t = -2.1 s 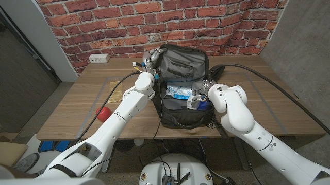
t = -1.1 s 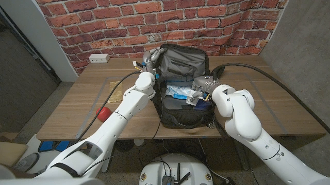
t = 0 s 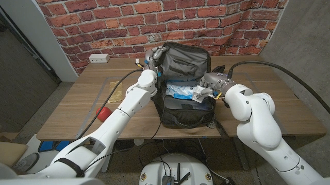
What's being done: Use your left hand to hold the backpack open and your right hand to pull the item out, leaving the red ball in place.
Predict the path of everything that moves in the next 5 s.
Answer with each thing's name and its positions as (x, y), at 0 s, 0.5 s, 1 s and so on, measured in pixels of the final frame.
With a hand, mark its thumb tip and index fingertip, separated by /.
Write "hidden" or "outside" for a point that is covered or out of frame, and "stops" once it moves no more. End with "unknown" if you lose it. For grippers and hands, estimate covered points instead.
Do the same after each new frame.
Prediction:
small white box: (199, 94) (206, 93) (213, 92) (221, 92) (227, 91) (230, 87) (230, 83) (230, 81) (230, 80) stops
left robot hand: (159, 48)/(168, 48) (160, 48)/(169, 48) (161, 49)/(170, 49) (160, 50)/(169, 50) (160, 50)/(169, 51) (160, 51)/(169, 51) (159, 51)/(167, 52) (158, 52)/(167, 53) stops
right robot hand: (197, 96)/(201, 86) (204, 95)/(208, 85) (211, 95)/(216, 85) (219, 95)/(224, 85) (225, 94)/(230, 84) (228, 89)/(233, 79) (228, 85)/(234, 76) (228, 83)/(233, 74) (227, 82)/(233, 73) stops

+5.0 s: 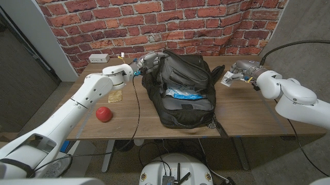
small white box: (228, 79) (227, 78) (226, 78) (226, 78) (227, 78) (229, 79) (230, 80) (231, 81) (232, 82) (232, 84) (232, 86)
left robot hand: (157, 54)/(168, 54) (156, 53)/(168, 54) (155, 51)/(167, 51) (153, 49)/(167, 48) (151, 48)/(165, 45) (148, 47)/(160, 44) (145, 48)/(157, 44) (142, 50)/(153, 46) (140, 53)/(150, 49) (138, 55)/(147, 51) (136, 57)/(145, 53)
right robot hand: (226, 81)/(231, 72) (225, 81)/(230, 72) (225, 80)/(229, 71) (225, 80)/(230, 71) (226, 80)/(231, 72) (228, 81)/(232, 72) (229, 82)/(233, 73) (230, 83)/(234, 74) (232, 84)/(234, 75) (233, 85)/(233, 77) (234, 87)/(232, 79)

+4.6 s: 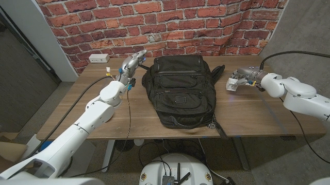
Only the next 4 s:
left robot hand: (137, 55)/(146, 51) (136, 57)/(144, 53) (134, 60)/(142, 55) (134, 62)/(141, 57) (134, 63)/(141, 59) (135, 64)/(142, 59) (134, 64)/(141, 59) (132, 65)/(138, 59) (129, 64)/(136, 59)
right robot hand: (234, 85)/(233, 78) (234, 87)/(232, 80) (235, 88)/(232, 81) (235, 90)/(232, 83) (235, 94)/(232, 82) (233, 94)/(232, 79) (230, 91)/(232, 75) (226, 84)/(232, 71) (224, 79)/(232, 68)

